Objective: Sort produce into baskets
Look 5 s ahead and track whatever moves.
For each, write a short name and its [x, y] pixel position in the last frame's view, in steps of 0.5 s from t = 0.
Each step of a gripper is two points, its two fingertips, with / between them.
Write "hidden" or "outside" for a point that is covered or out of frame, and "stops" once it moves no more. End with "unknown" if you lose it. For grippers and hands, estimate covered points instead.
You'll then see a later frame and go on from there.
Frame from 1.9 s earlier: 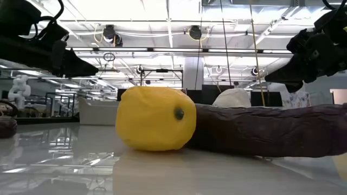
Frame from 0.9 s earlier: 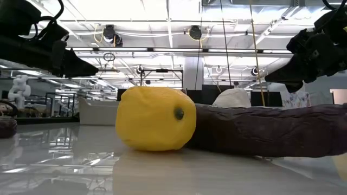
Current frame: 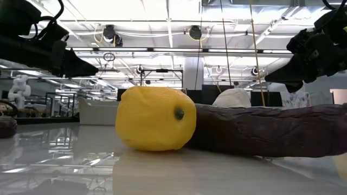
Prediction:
robot's left gripper: [96, 75]/[98, 72] [96, 75]/[98, 72] [96, 75]/[98, 72] [96, 75]/[98, 72] [96, 75]/[98, 72] [96, 75]/[98, 72] [97, 71]/[100, 66] [100, 52]/[102, 39] [121, 36]/[126, 23] [169, 29]/[177, 17] [192, 42]/[202, 33]
robot's right gripper: [264, 80]/[264, 80] [264, 80]/[264, 80] [264, 80]/[264, 80] [264, 80]/[264, 80] [264, 80]/[264, 80] [264, 80]/[264, 80] [259, 44]/[259, 44] [259, 37]/[259, 37] [260, 30]/[260, 30] [270, 16]/[270, 16] [269, 29]/[269, 29]

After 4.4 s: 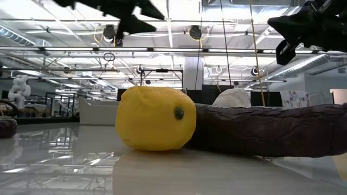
robot's left gripper: [158, 30]/[166, 18] [192, 40]/[202, 31] [167, 61]/[175, 55] [141, 77]/[142, 77] [120, 77]/[123, 76] [122, 68]/[128, 65] [124, 67]/[130, 64] [124, 67]/[130, 64] [127, 66]/[132, 62] stops
robot's right gripper: [267, 21]/[267, 21] [271, 17]/[271, 17] [252, 54]/[252, 57] [234, 66]/[237, 74] [234, 83]/[243, 87] [252, 100]/[268, 101] [265, 113]/[285, 113] [265, 115]/[286, 113] [274, 125]/[294, 123] [272, 126]/[289, 125] [258, 107]/[267, 107]

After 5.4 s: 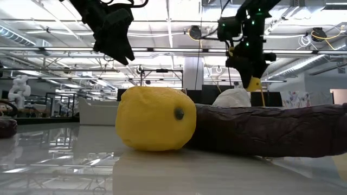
yellow lemon: [253, 84] [258, 96] hidden hidden hidden hidden hidden hidden hidden hidden hidden
yellow lemon: hidden hidden hidden hidden hidden hidden hidden hidden [267, 75] [253, 82] [250, 97]
robot's left gripper: [128, 65]/[134, 60] [128, 65]/[134, 60] [128, 65]/[134, 60] [135, 60]/[137, 57] [147, 49]/[146, 44] [155, 39]/[155, 32] [154, 41]/[152, 34] [153, 42]/[152, 35] [150, 45]/[153, 33] [141, 54]/[150, 40] [139, 56]/[150, 42]
robot's right gripper: [246, 89]/[254, 86] [252, 93]/[263, 90] [248, 93]/[263, 92] [250, 80]/[270, 82] [311, 55]/outside [330, 108]/outside [325, 123]/outside [311, 99]/[326, 100] [260, 71]/[267, 71] [248, 82]/[253, 81] [247, 105]/[251, 103]

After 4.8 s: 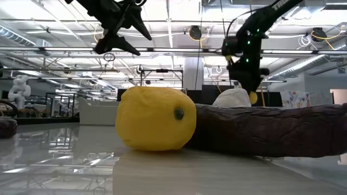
orange-yellow citrus fruit: hidden hidden hidden hidden hidden hidden hidden hidden [206, 79] [247, 79] [265, 93]
robot's left gripper: [140, 55]/[151, 40] [130, 59]/[138, 46] [112, 53]/[110, 45] [102, 64]/[94, 54] [103, 63]/[95, 53] [109, 60]/[102, 48] [112, 59]/[108, 47] [113, 60]/[111, 49] [113, 61]/[112, 49] [124, 52]/[126, 38] [125, 54]/[130, 41]
robot's right gripper: [247, 99]/[251, 97] [247, 107]/[256, 103] [218, 85]/[235, 90] [174, 85]/[196, 98] [175, 89]/[197, 100] [175, 94]/[197, 103] [176, 115]/[198, 121] [179, 116]/[195, 120] [183, 84]/[196, 90] [241, 79]/[251, 78] [259, 94]/[267, 92]

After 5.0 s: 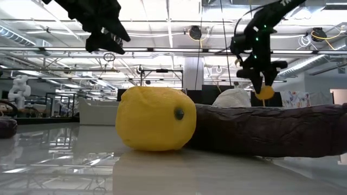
yellow lemon with green stem: [156, 119] [156, 119] [156, 119] [156, 119] [156, 119] [156, 119] [156, 119] [156, 119] [156, 119] [157, 118] [168, 113]
long purple eggplant: [271, 131] [271, 131] [271, 131] [271, 131] [271, 131] [271, 131] [271, 131] [271, 131] [271, 131] [275, 139] [280, 141]
robot's left gripper: [125, 54]/[130, 41] [124, 55]/[131, 44] [124, 55]/[131, 45] [125, 55]/[128, 46] [129, 60]/[129, 53] [128, 76]/[122, 66] [130, 75]/[122, 64] [130, 74]/[123, 64] stops
robot's right gripper: [259, 94]/[267, 92] [267, 103]/[277, 99] [247, 92]/[259, 93] [198, 62]/[211, 75] [184, 30]/[201, 55] outside/[152, 24] outside/[124, 45] [133, 11]/[163, 65] [122, 59]/[161, 92] [126, 91]/[165, 111] [138, 121]/[169, 128]

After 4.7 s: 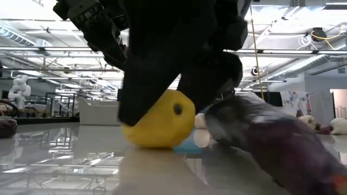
yellow lemon with green stem: [157, 118] [175, 109] [199, 105] [226, 102] [254, 100] hidden hidden hidden hidden hidden hidden
long purple eggplant: [277, 143] [283, 140] stops
robot's left gripper: [132, 73]/[125, 63] [132, 73]/[125, 63] [131, 73]/[126, 62] [132, 77]/[132, 67] [144, 70]/[152, 60] [147, 67]/[158, 53] [145, 64]/[152, 46] [94, 66]/[91, 40] outside outside outside
robot's right gripper: [131, 117]/[168, 127] [150, 122]/[172, 126] [197, 66]/[203, 67] [245, 78]/[249, 77] [254, 100]/[260, 99] [254, 113]/[261, 111] [240, 76]/[251, 80] [211, 25]/[224, 44] [210, 2]/[220, 37] outside/[250, 31] outside/[245, 33]

